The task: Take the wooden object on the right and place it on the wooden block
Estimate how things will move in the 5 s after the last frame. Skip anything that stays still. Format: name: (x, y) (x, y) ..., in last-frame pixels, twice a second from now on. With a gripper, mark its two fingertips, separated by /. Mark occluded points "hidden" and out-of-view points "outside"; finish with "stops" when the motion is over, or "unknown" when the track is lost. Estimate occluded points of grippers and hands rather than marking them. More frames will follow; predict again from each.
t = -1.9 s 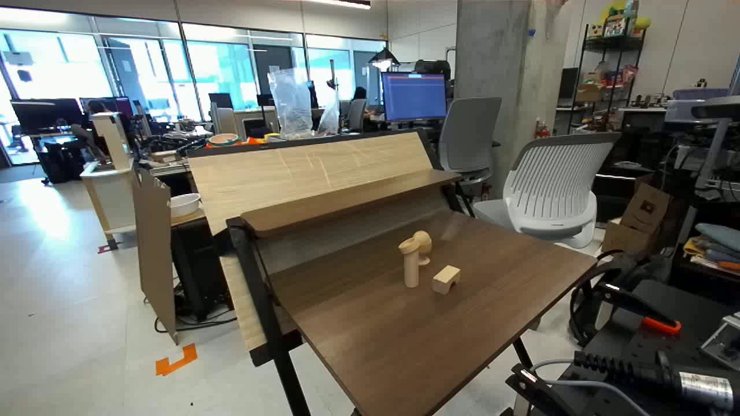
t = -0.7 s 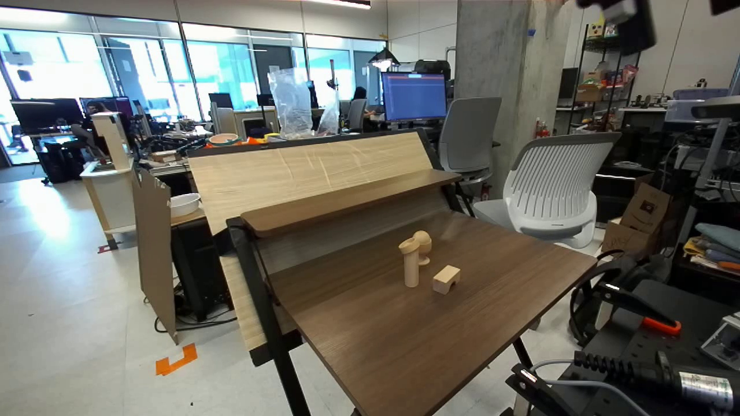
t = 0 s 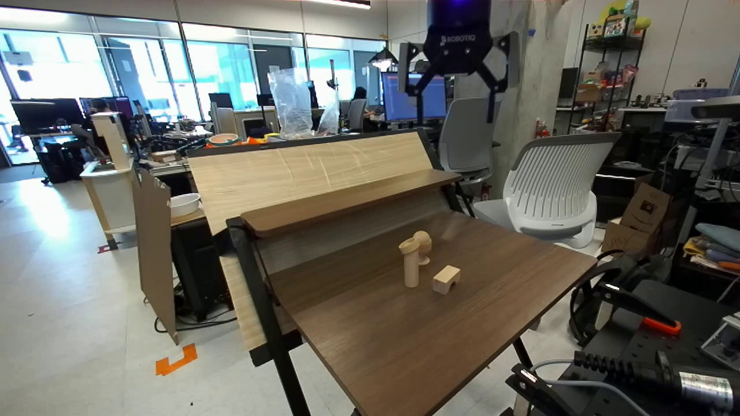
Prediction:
gripper: (486, 122)/(424, 124) (448, 151)/(405, 141) (447, 153)/(404, 144) (451, 164)/(410, 156) (445, 196)/(409, 188) (443, 215)/(412, 206) (444, 227)/(415, 220) (438, 236)/(411, 229) (437, 245)/(410, 237) (432, 251)/(416, 246) (427, 246)/(412, 241)

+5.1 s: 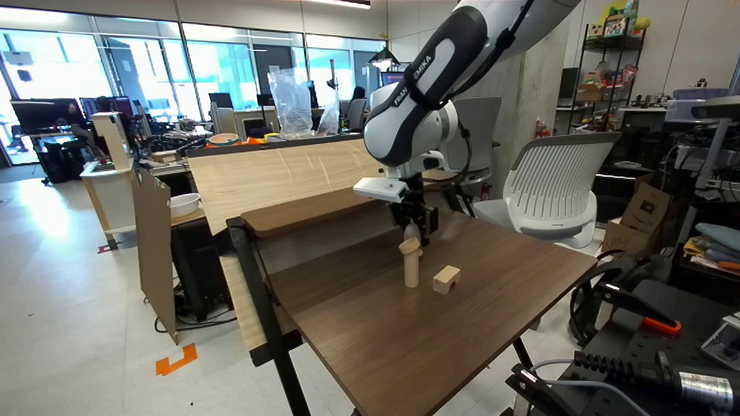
round wooden piece with base: (414, 239) (415, 230) (427, 223) (444, 233) (461, 244) (456, 245) (457, 244) (457, 245) (456, 248) (452, 252) (448, 253)
gripper: (426, 244)/(411, 240) (428, 235)/(413, 231) (441, 229)/(425, 226) (467, 236)/(447, 234) (477, 250)/(455, 247) (471, 251)/(448, 248) (472, 250)/(449, 247) (472, 251)/(449, 248) (471, 254)/(449, 251) (466, 257)/(444, 254) (462, 257)/(440, 254)

